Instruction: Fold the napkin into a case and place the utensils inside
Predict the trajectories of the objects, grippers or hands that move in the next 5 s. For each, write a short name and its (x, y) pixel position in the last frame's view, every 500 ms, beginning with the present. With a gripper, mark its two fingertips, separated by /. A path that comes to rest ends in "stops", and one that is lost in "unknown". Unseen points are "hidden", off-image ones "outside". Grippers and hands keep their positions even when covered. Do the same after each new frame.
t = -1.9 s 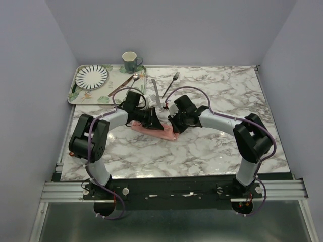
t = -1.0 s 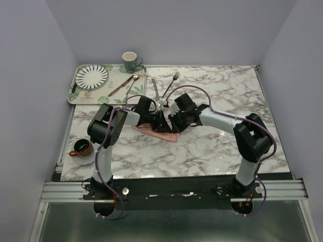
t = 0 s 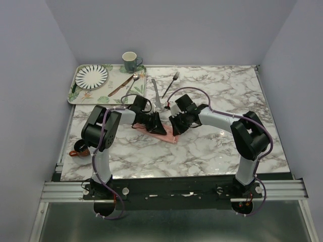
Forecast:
pink folded napkin: (157, 132) (159, 131) (161, 128) (161, 127) (162, 127) (164, 130) (165, 137) stops
robot's left gripper: (166, 133)/(166, 133) (168, 131)/(169, 131) (154, 121)/(157, 121) (148, 123)/(150, 122) (152, 126)/(154, 126) (159, 132)/(159, 132) (152, 123)/(155, 125) (157, 128)/(157, 134) (160, 132)/(159, 137) (160, 134)/(160, 134) (162, 130)/(162, 130)
robot's right gripper: (174, 135)/(174, 135) (173, 134)/(174, 133) (169, 116)/(172, 114) (162, 117)/(165, 116) (161, 123)/(162, 122) (162, 125)/(162, 125) (164, 132)/(164, 132) (161, 128)/(162, 127) (162, 130)/(163, 130) stops

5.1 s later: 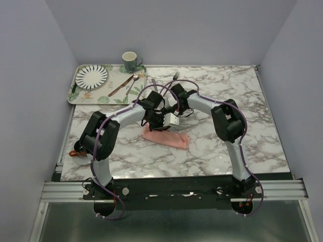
pink folded napkin: (166, 137) (166, 137) (166, 137) (166, 137) (168, 138) (175, 124) (179, 110) (174, 118) (173, 123) stops
robot's left gripper: (162, 131)/(162, 131) (161, 133)/(161, 133) (161, 132)/(161, 132) (161, 131)/(161, 131) (156, 120)/(157, 126) (147, 107)/(150, 111) (142, 106)/(146, 109) (140, 108)/(144, 111) (140, 110)/(144, 113) (160, 116)/(160, 116) (162, 127)/(162, 127)
robot's right gripper: (163, 131)/(163, 131) (164, 130)/(166, 129) (166, 131)/(169, 129) (166, 133)/(167, 132) (170, 133)/(170, 133) (176, 119)/(176, 119) (180, 108)/(180, 108) (173, 118)/(173, 118) (169, 137)/(173, 121) (183, 123)/(188, 118) (182, 136)/(186, 135)

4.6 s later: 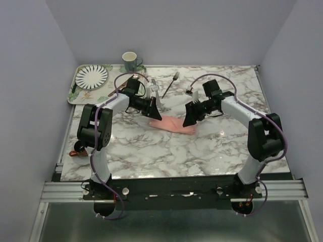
pink folded napkin: (173, 125) (173, 125) (173, 125) (173, 126) (175, 131) (178, 133) stops
silver table knife: (156, 93) (156, 93) (156, 93) (156, 93) (156, 93) (156, 93) (156, 93) (156, 93) (156, 93) (156, 95) (150, 109)
robot's left gripper: (161, 118)/(162, 118) (161, 128)/(162, 127) (153, 120)/(154, 121) (146, 130)/(148, 131) (157, 123)/(159, 125) (167, 122)/(170, 124) (155, 75)/(161, 76) (147, 84)/(155, 86) (151, 85)/(158, 86) (154, 90)/(157, 90) (152, 105)/(152, 105)
robot's right gripper: (183, 126)/(188, 122) (182, 136)/(186, 136) (180, 116)/(186, 113) (182, 122)/(188, 119) (182, 143)/(188, 141) (179, 146)/(187, 144) (193, 126)/(203, 120) (201, 125)/(213, 117) (204, 121)/(217, 115) (206, 117)/(218, 111) (205, 115)/(217, 110)

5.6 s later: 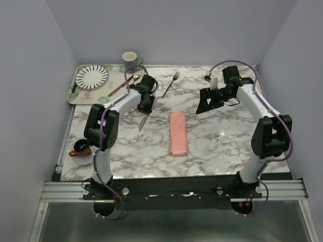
silver table knife: (147, 115) (147, 115) (147, 116) (146, 118) (144, 122) (147, 122) (149, 122) (156, 113) (169, 91) (179, 75) (187, 65)
robot's left gripper: (146, 114)/(148, 114) (149, 106)/(153, 107) (151, 111)/(152, 112) (150, 114)/(150, 114) (150, 116)/(150, 116) (153, 115)/(153, 115) (154, 116)/(154, 116) (157, 116)/(157, 116) (141, 95)/(155, 101) (136, 74)/(149, 73) (167, 73)/(172, 66)
robot's right gripper: (197, 112)/(207, 110) (196, 113)/(206, 110) (196, 113)/(206, 111) (195, 112)/(204, 110) (182, 106)/(189, 109) (162, 106)/(168, 111) (160, 104)/(164, 108) (156, 110)/(158, 111) (160, 106)/(160, 106) (188, 67)/(188, 67) (198, 58)/(198, 58)

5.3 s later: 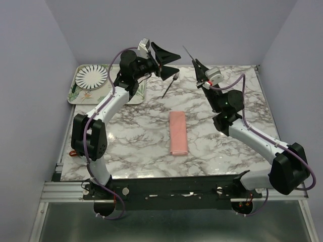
silver table knife: (193, 59) (188, 60) (186, 60) (183, 67) (178, 81) (175, 85) (180, 81) (185, 77) (186, 77) (186, 80) (186, 80)
robot's left gripper: (178, 68)/(180, 56) (186, 62)/(186, 53) (187, 57)/(187, 55) (184, 59)/(184, 59) (178, 80)/(178, 80) (179, 82)/(179, 82) (186, 78)/(186, 78) (182, 74)/(186, 72) (178, 81)/(184, 80) (180, 78)/(187, 77) (185, 79)/(188, 79)
robot's right gripper: (194, 59)/(194, 59) (189, 61)/(189, 61) (188, 63)/(188, 63) (181, 76)/(197, 65) (187, 102)/(198, 88) (183, 111)/(186, 105) (179, 106)/(181, 104) (179, 99)/(179, 99) (182, 97)/(182, 97) (181, 102)/(181, 102) (181, 101)/(181, 101)

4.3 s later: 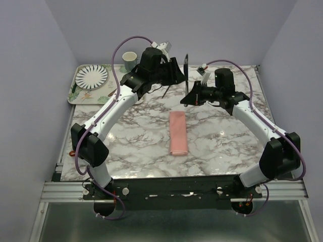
silver table knife: (186, 80) (186, 80) (186, 80) (182, 83) (177, 100) (175, 113) (175, 117) (175, 119) (174, 121) (174, 123) (174, 126)
robot's left gripper: (178, 79)/(185, 78) (183, 80)/(188, 79) (186, 80)/(189, 79) (184, 82)/(184, 82) (176, 102)/(176, 102) (176, 110)/(176, 110) (175, 113)/(175, 113) (175, 114)/(175, 114) (175, 117)/(175, 117) (174, 119)/(174, 119) (176, 122)/(176, 122)
robot's right gripper: (181, 102)/(181, 102) (181, 102)/(181, 102) (181, 101)/(181, 101) (179, 104)/(187, 102) (189, 113)/(195, 114) (187, 118)/(192, 120) (183, 115)/(188, 117) (182, 116)/(183, 117) (182, 118)/(182, 118) stops

